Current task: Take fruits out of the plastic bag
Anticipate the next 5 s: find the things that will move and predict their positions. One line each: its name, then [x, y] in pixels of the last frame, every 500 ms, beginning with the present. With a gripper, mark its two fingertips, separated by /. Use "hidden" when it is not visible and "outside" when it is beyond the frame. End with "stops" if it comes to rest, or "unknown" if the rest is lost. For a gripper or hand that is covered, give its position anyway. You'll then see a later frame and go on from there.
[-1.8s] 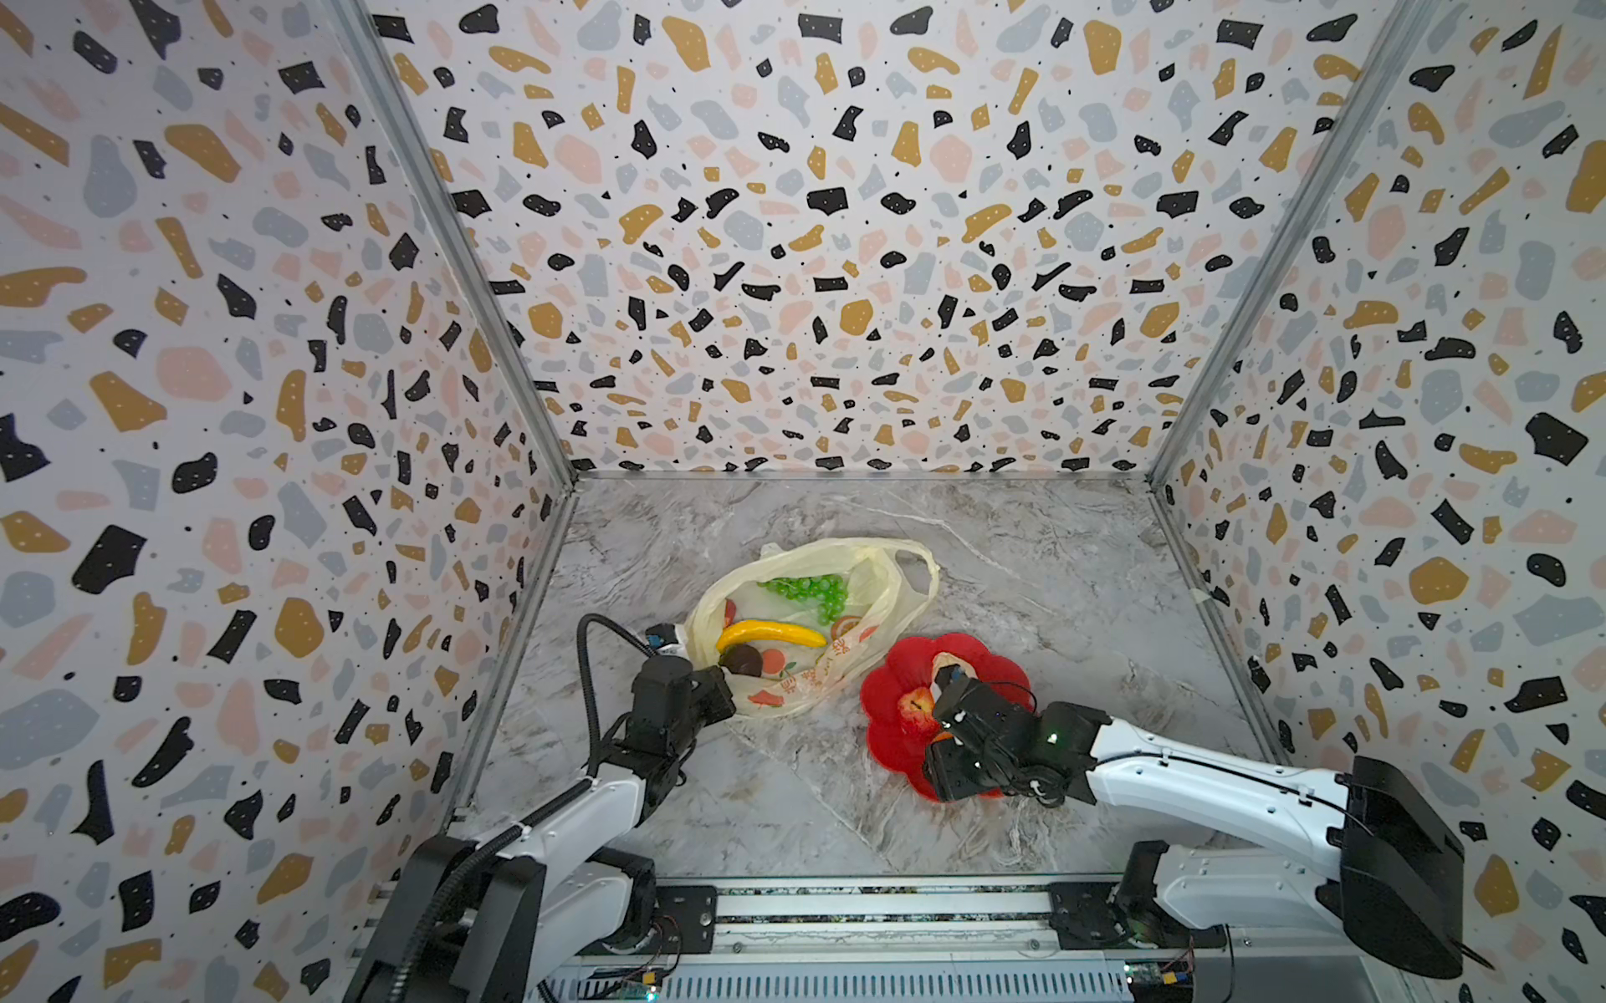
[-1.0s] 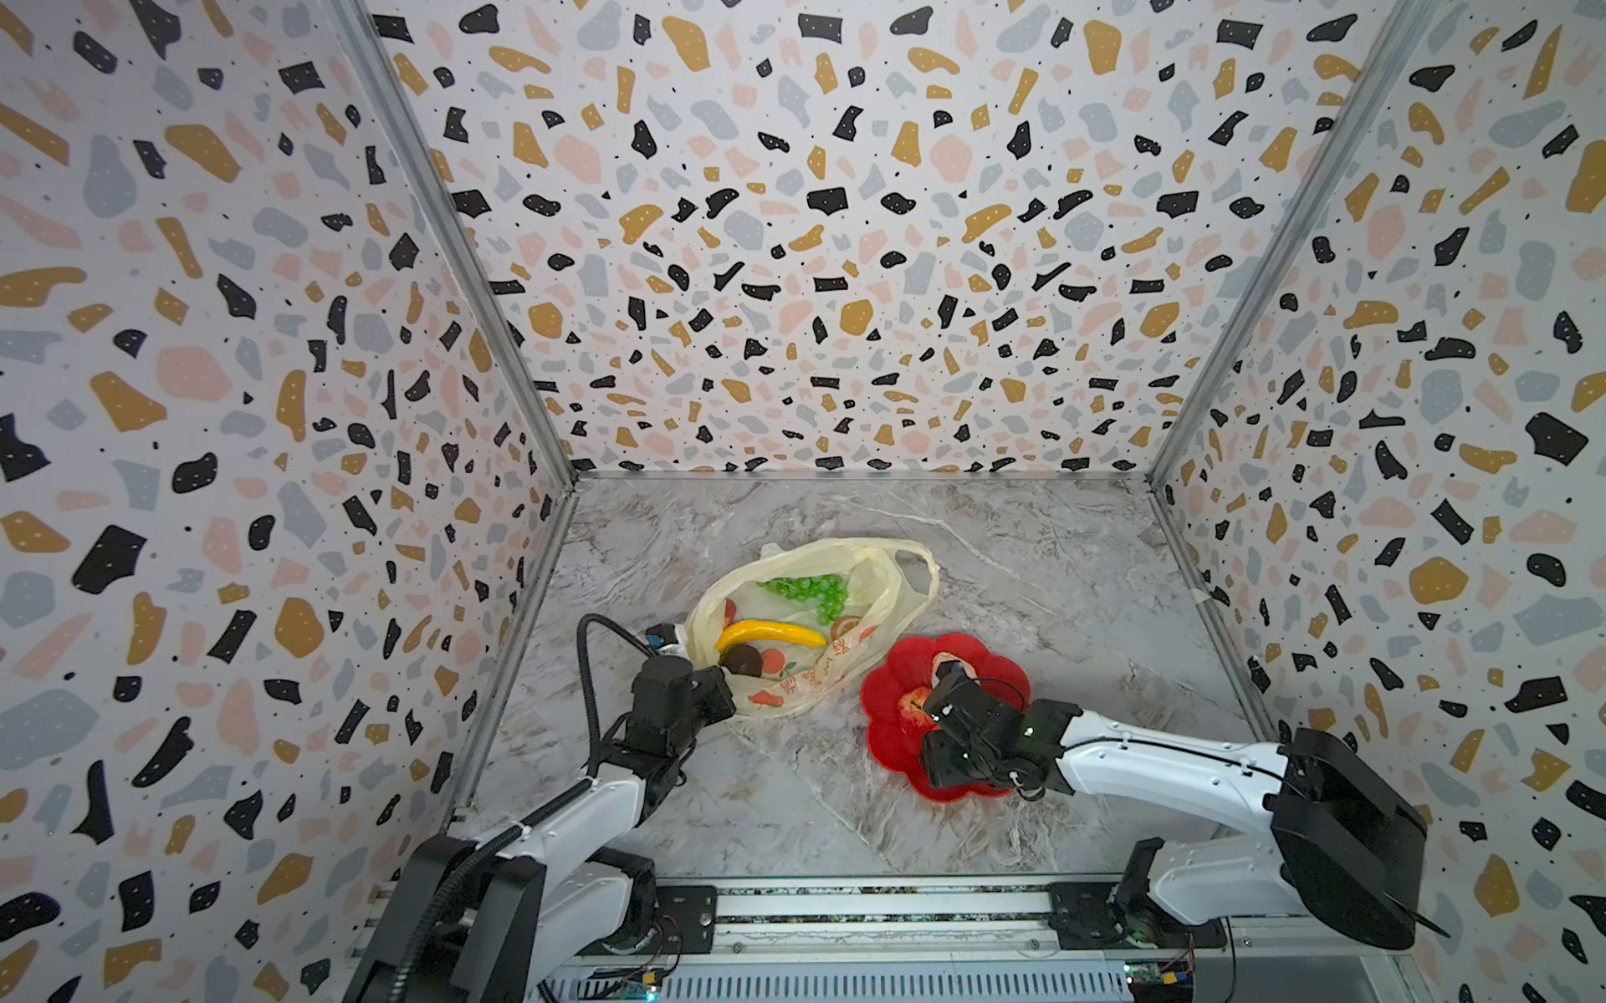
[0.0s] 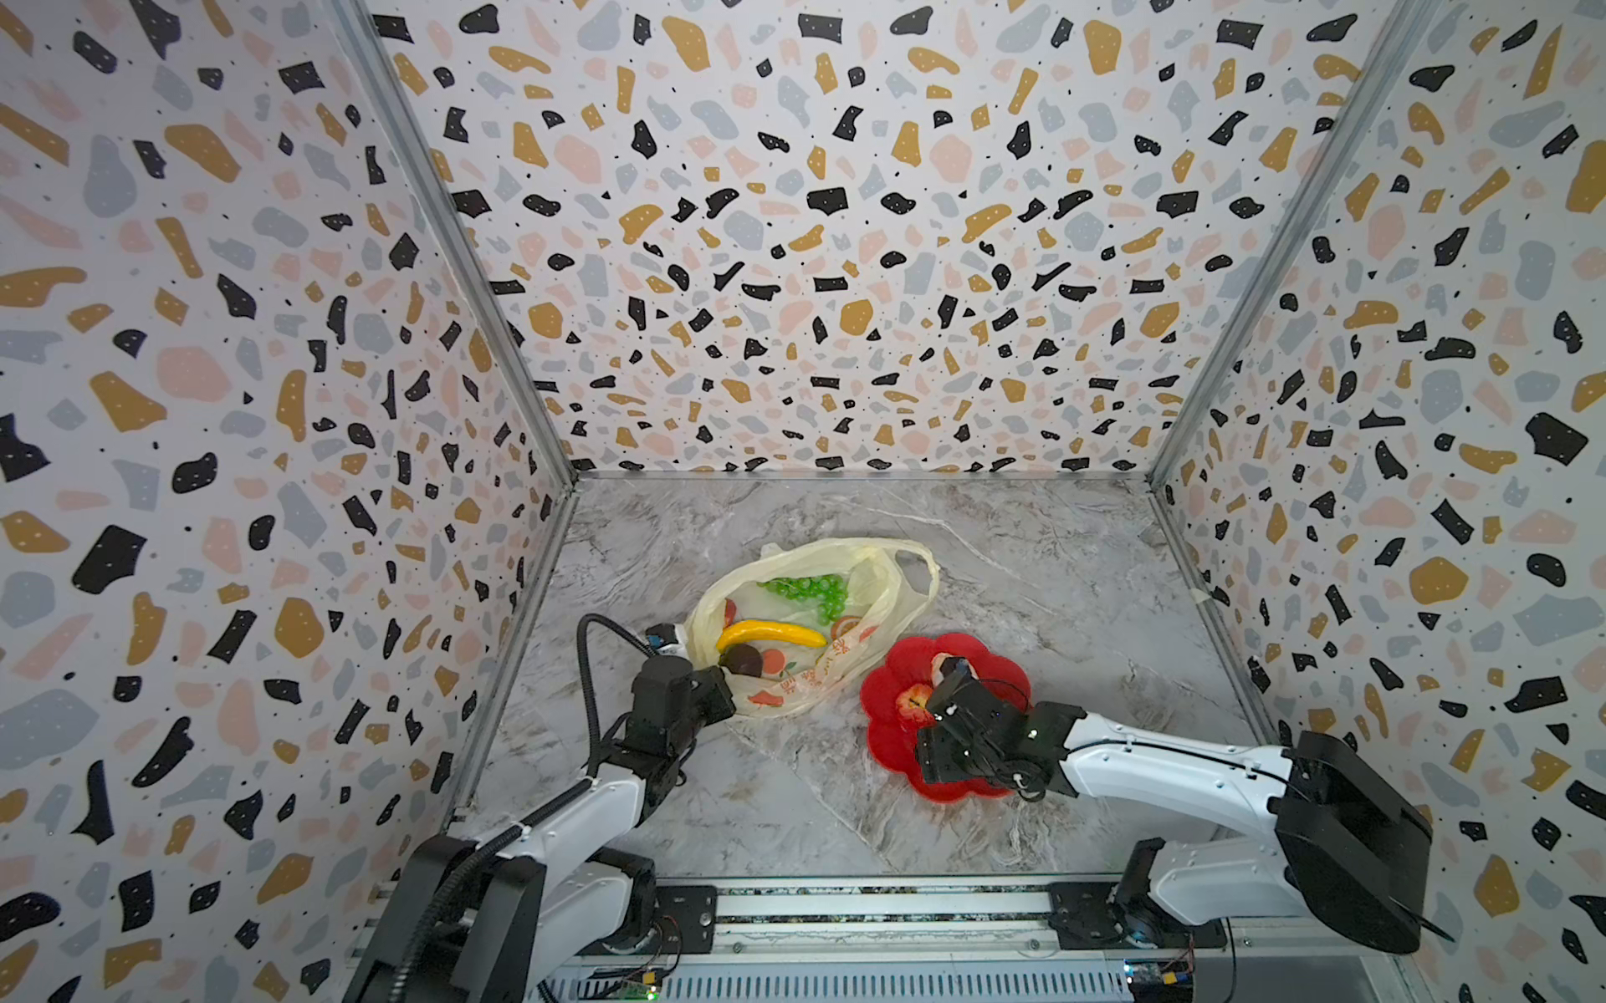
pale yellow plastic bag: [800, 622] [800, 622] [800, 622] [803, 622] [803, 622] [758, 644] stops
dark brown fruit: [740, 659] [740, 659] [740, 659] [740, 659] [740, 659] [710, 677] stops
red strawberry: [730, 612] [730, 612] [730, 612] hidden hidden [683, 637] [689, 652] stops
yellow banana: [770, 634] [770, 634] [770, 634] [770, 634] [770, 634] [733, 649] stops
green grape bunch: [811, 594] [811, 594] [811, 594] [811, 594] [811, 594] [770, 612] hidden [773, 612] stops
robot's left gripper: [720, 671]/[723, 670] [713, 675]/[728, 669] [677, 664]/[719, 646] [669, 646]/[731, 629] [683, 627]/[706, 620] [637, 653]/[637, 653] [678, 676]/[678, 676] stops
robot's right gripper: [918, 753]/[965, 747] [924, 752]/[972, 742] [890, 691]/[936, 673] [863, 683]/[906, 663] [848, 693]/[891, 672] [790, 651]/[824, 636] [737, 677]/[767, 654] [710, 702]/[740, 672] [738, 697]/[767, 673] [723, 702]/[762, 667] [704, 689]/[740, 656]

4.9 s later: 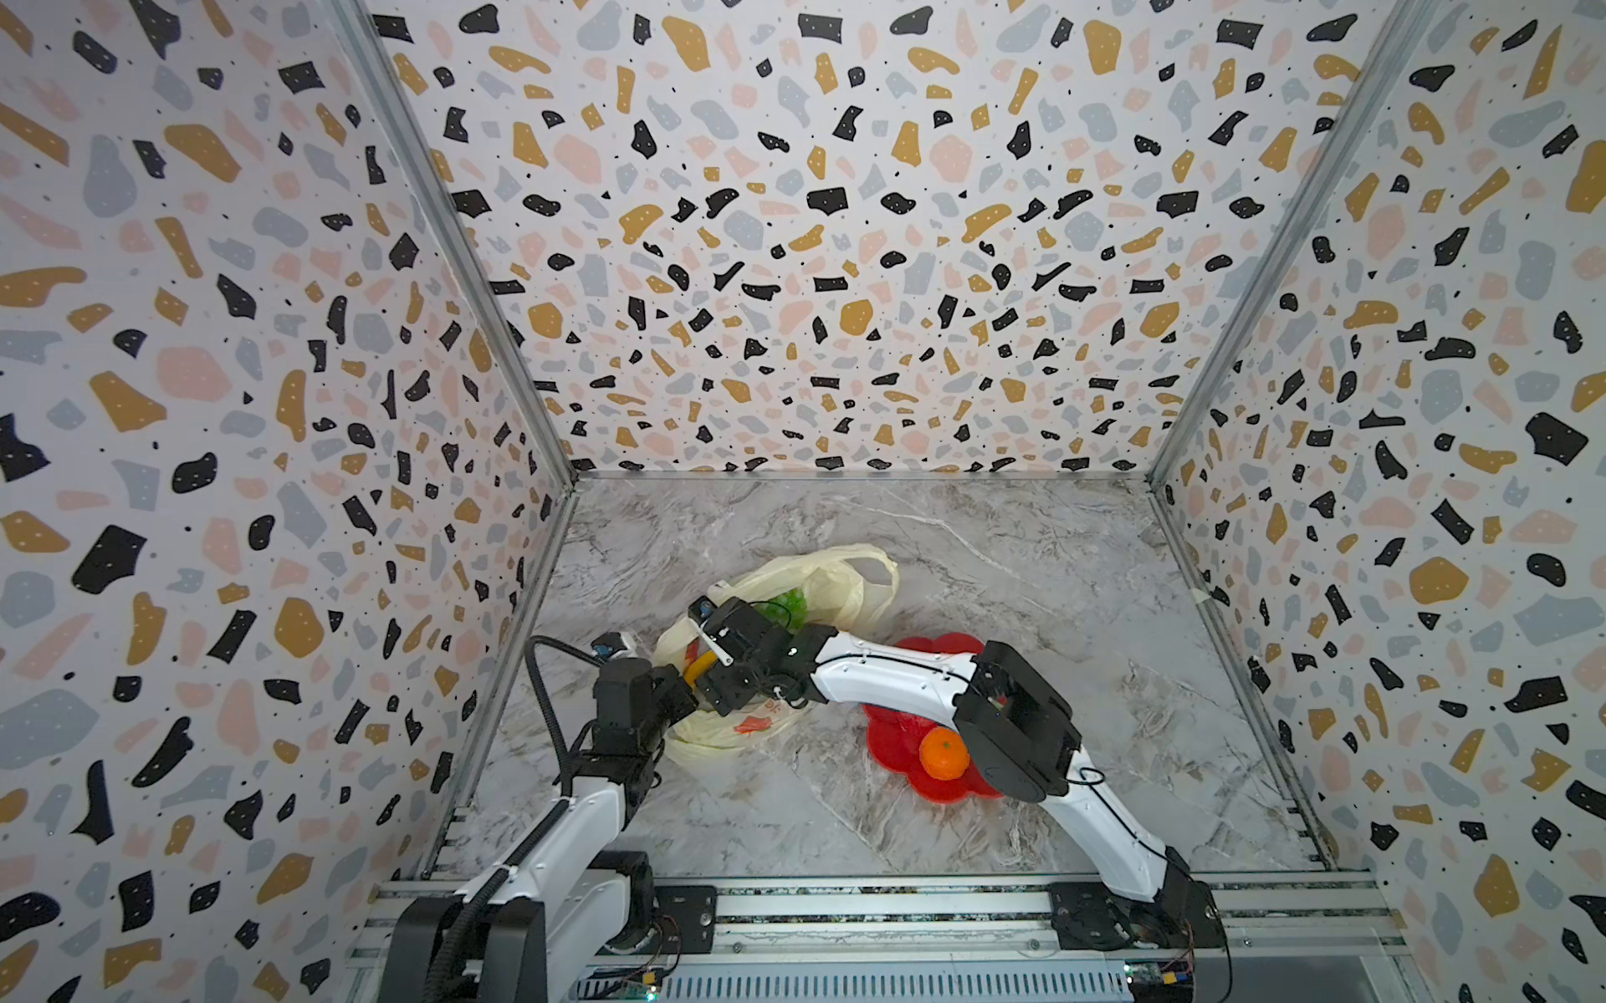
dark brown fruit: [718, 682] [724, 680] [750, 664] [878, 632] [957, 644] [987, 657] [983, 665] stops
robot's right gripper: [702, 688]/[741, 652] [710, 687]/[739, 662] [735, 666]/[767, 646] [855, 630]/[883, 627] [961, 634]/[985, 644] [968, 653]/[990, 665] [965, 661]/[988, 673] [960, 662]/[990, 677] [966, 662]/[1001, 679] stops

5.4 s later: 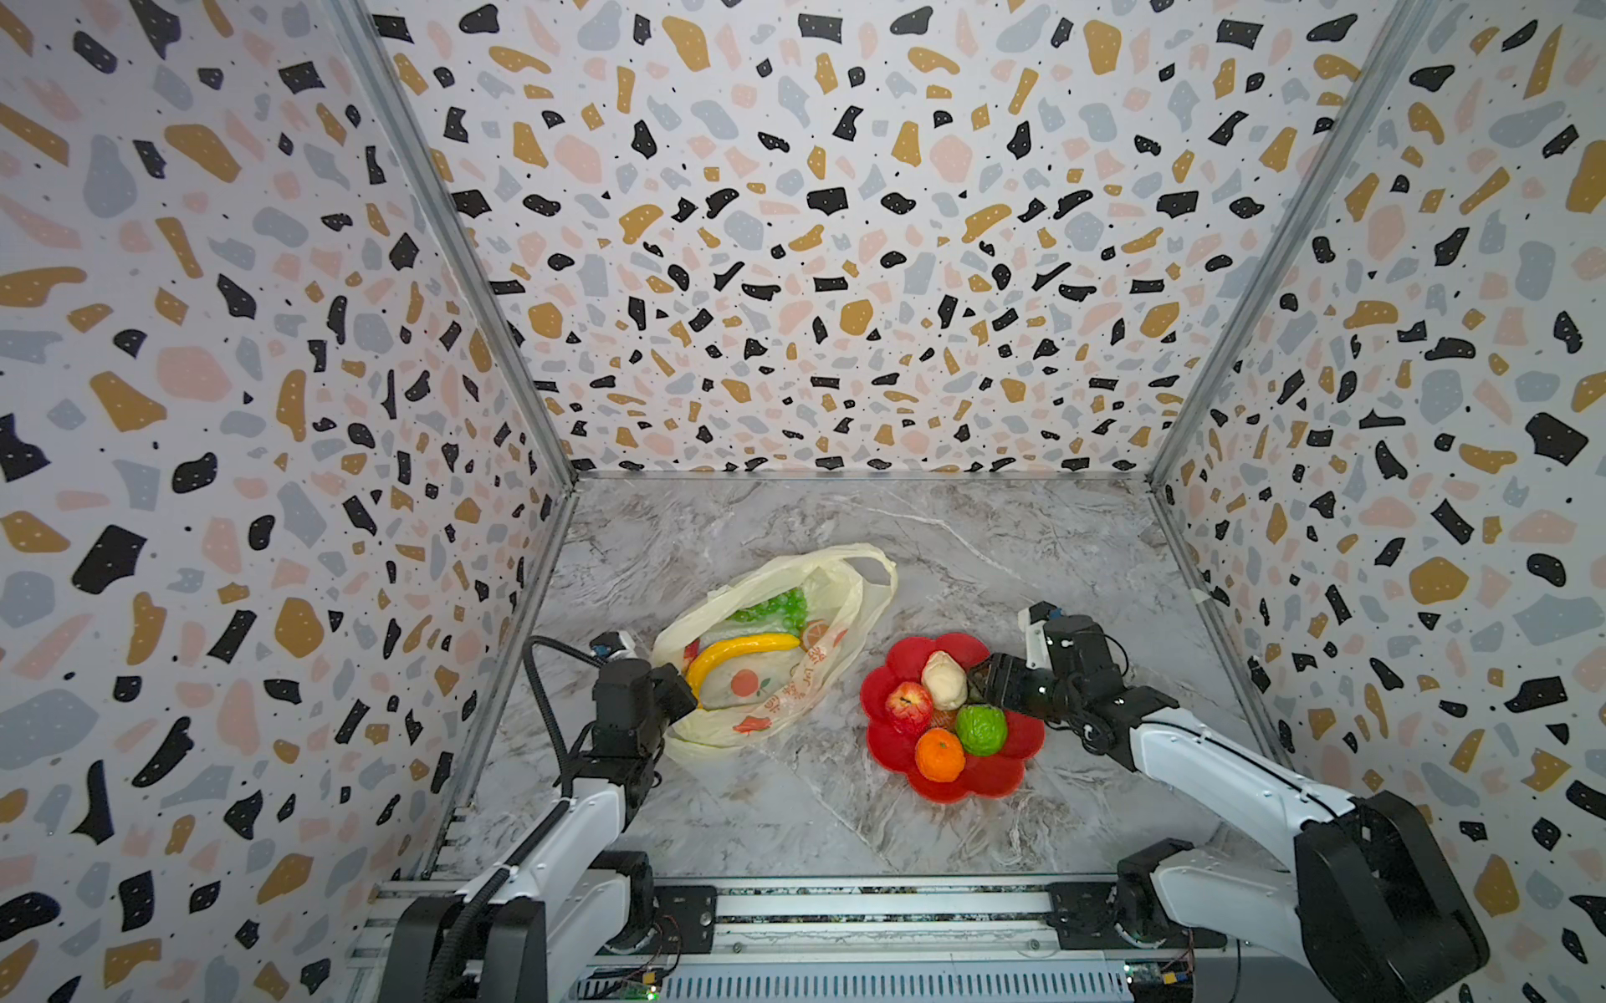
red strawberry: [693, 654] [693, 654] [719, 652] [719, 662] [710, 667] [701, 671] [695, 675] hidden hidden hidden [740, 659]
robot's left gripper: [673, 671]/[673, 671] [673, 671]/[673, 671] [710, 665]/[710, 665] [683, 694]/[684, 694] [674, 702]/[674, 702] [669, 705]/[669, 705] [666, 702]/[666, 702] [667, 702]/[667, 702] [669, 700]/[669, 700] [669, 699]/[669, 699] [668, 683]/[668, 683]
robot's right gripper: [968, 675]/[999, 685] [964, 672]/[997, 681] [855, 661]/[891, 653] [737, 694]/[768, 675] [702, 706]/[735, 679] [690, 682]/[716, 637] [680, 698]/[696, 647] [684, 713]/[697, 668] [684, 696]/[695, 661] [690, 694]/[697, 670] [721, 660]/[734, 637]

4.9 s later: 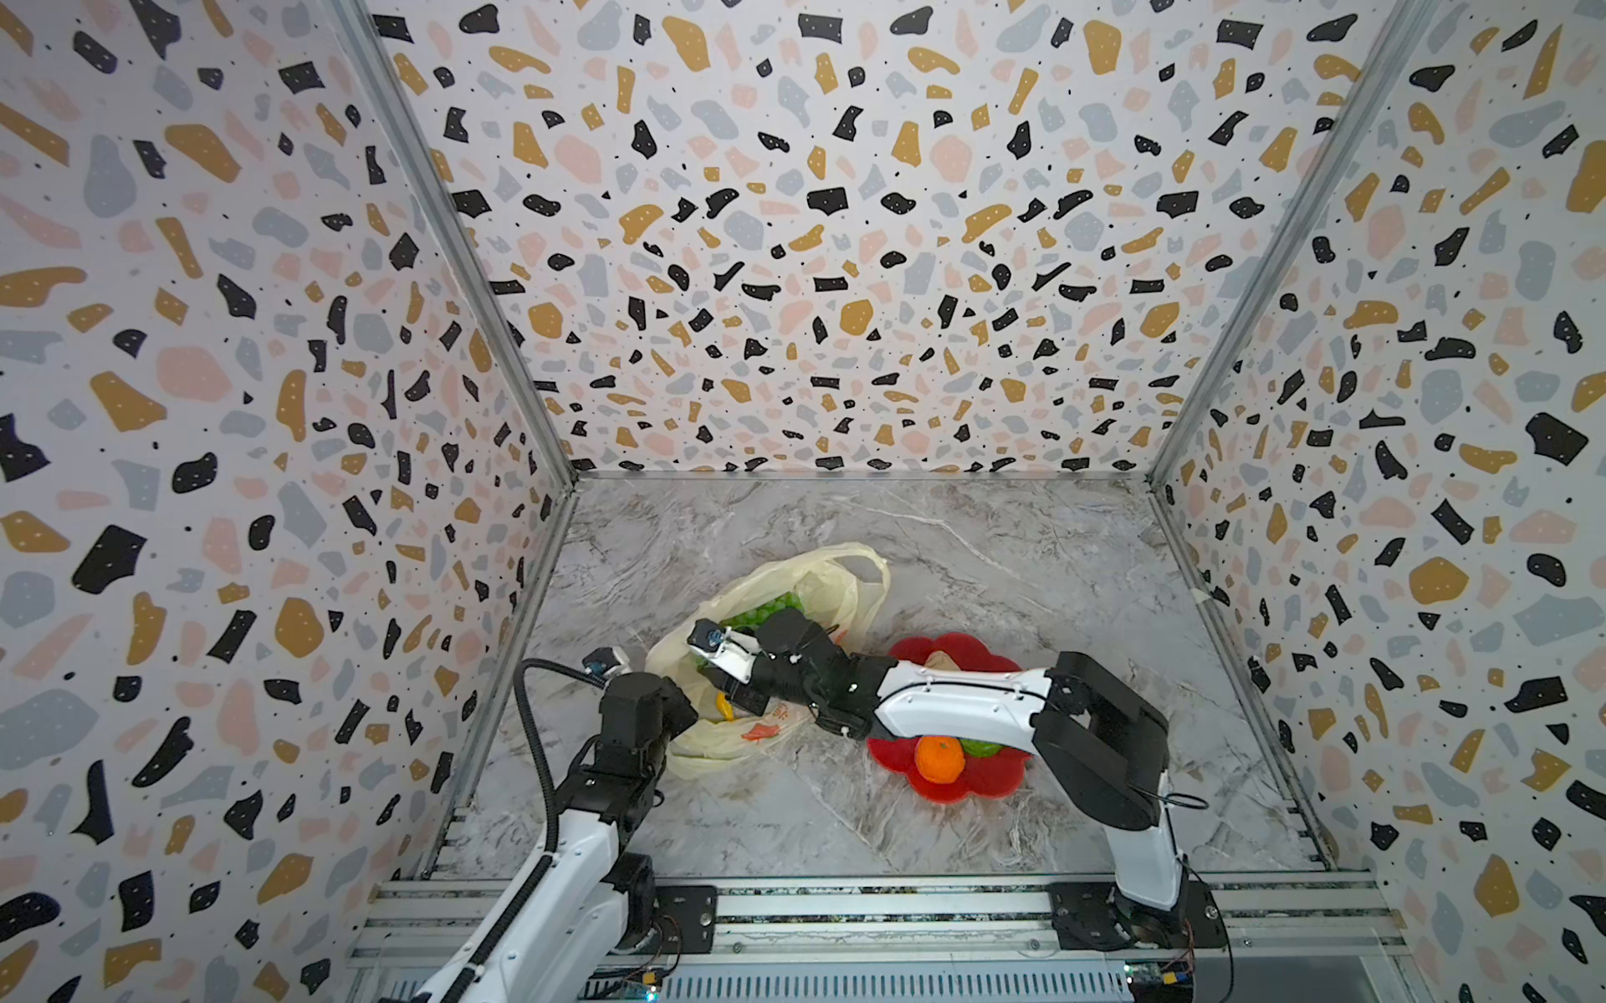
red strawberry: [713, 672] [815, 628] [911, 627] [948, 694] [948, 705] [943, 712] [944, 716] [947, 716] hidden hidden hidden
robot's left gripper: [668, 687]/[668, 687] [675, 666]/[675, 666] [685, 662]/[685, 662] [689, 661]/[690, 661] [689, 661]/[689, 660] [689, 661]/[689, 661] [689, 661]/[689, 661] [689, 661]/[689, 661] [692, 659]/[693, 659] [696, 686]/[696, 686] [698, 685]/[699, 685]
robot's right gripper: [701, 669]/[713, 644] [798, 634]/[814, 616] [907, 630]/[925, 619] [936, 691]/[953, 685] [934, 717]/[951, 711] [931, 714]/[955, 706] [934, 713]/[960, 704] [941, 715]/[968, 707] [900, 669]/[931, 659] [773, 677]/[806, 668] [726, 682]/[766, 673]

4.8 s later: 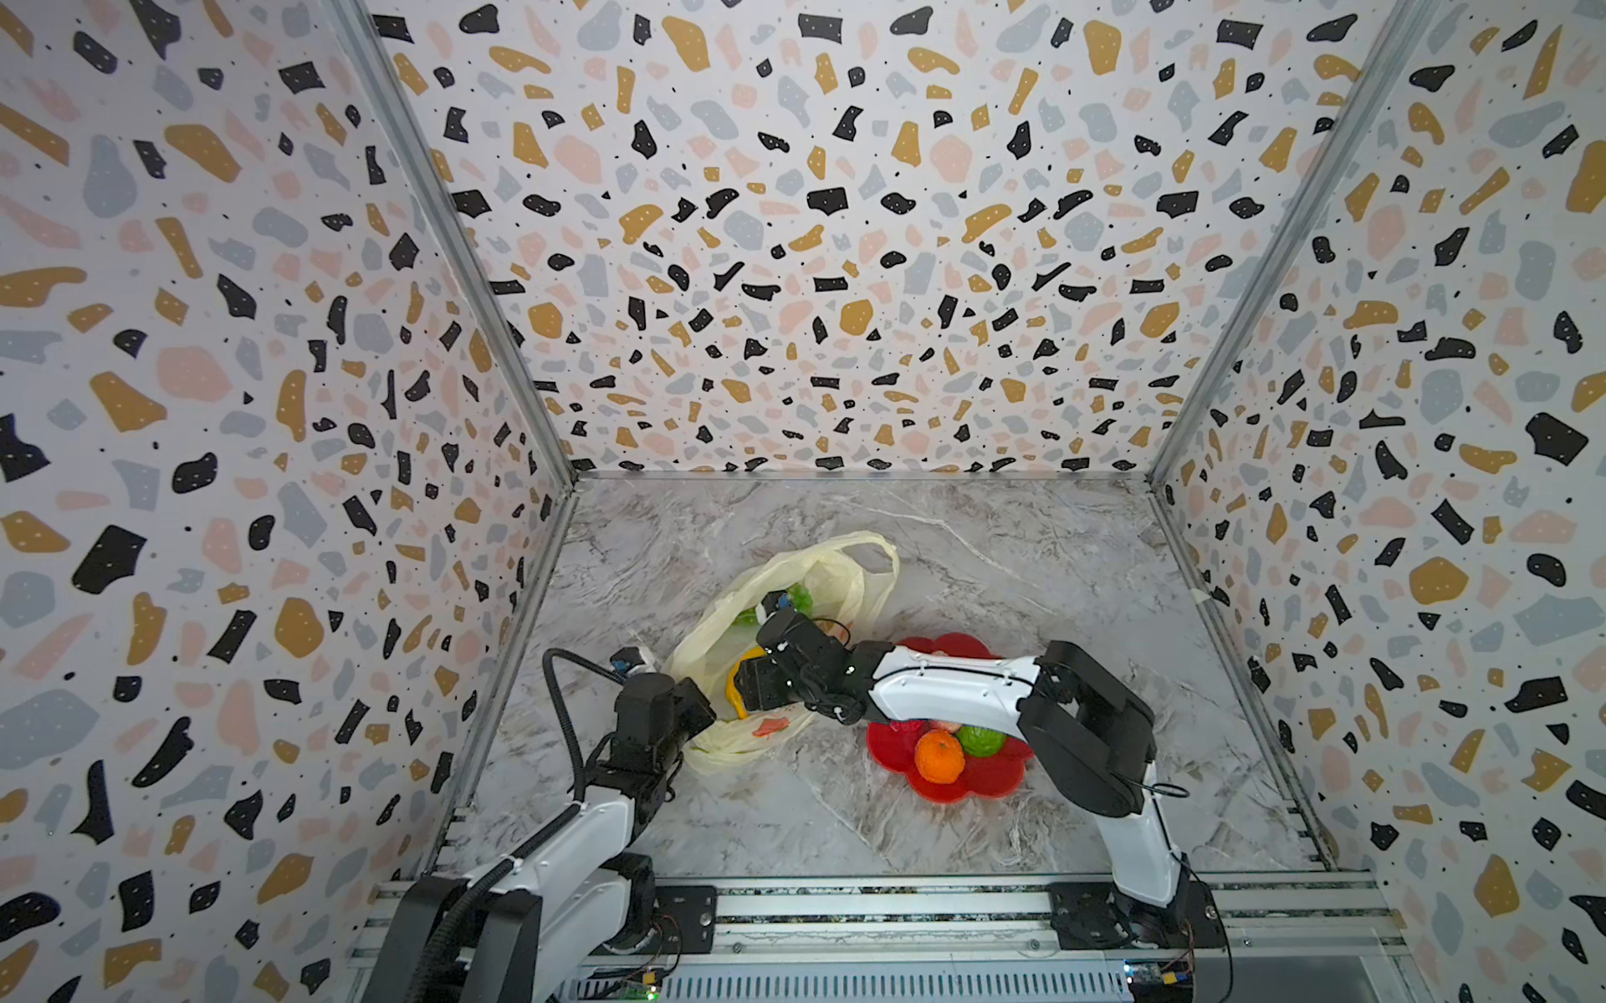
yellow banana: [765, 659] [765, 659] [790, 642] [786, 631] [773, 614] [781, 612] [834, 638] [879, 668] [882, 681] [886, 690] [883, 697]
robot's right gripper: [736, 680]/[776, 671] [713, 675]/[755, 666] [744, 668]/[777, 659] [746, 663]/[775, 654] [748, 662]/[762, 658] [745, 655]/[759, 650] [811, 688]/[824, 681] [875, 739]/[886, 726] [881, 757]/[891, 744] stops

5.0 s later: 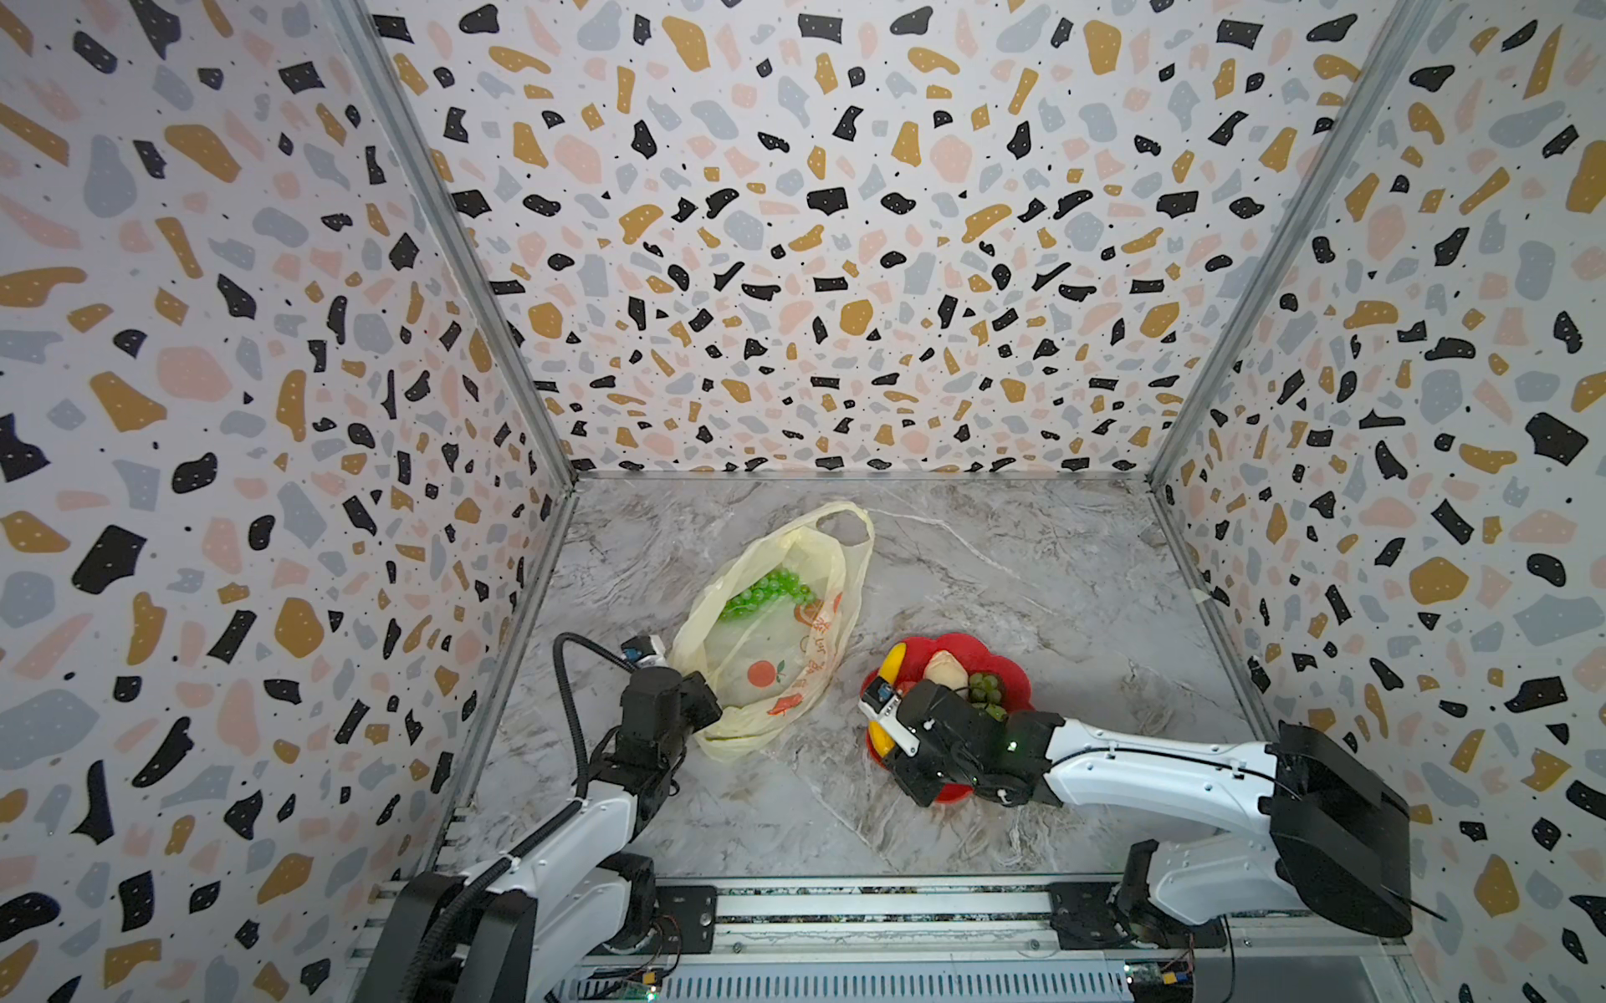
yellow banana: [883, 697] [881, 695] [880, 694] [877, 693] [877, 691] [886, 696] [891, 710] [898, 731] stops
robot's right gripper: [887, 762]/[896, 750] [889, 762]/[906, 742] [883, 753]/[908, 727] [880, 738]/[900, 720] [883, 741]/[899, 727] [892, 755]/[905, 743] [894, 759]/[916, 739] [820, 697]/[848, 676] [762, 632]/[791, 622] [731, 628]/[759, 622] [721, 608]/[746, 603]

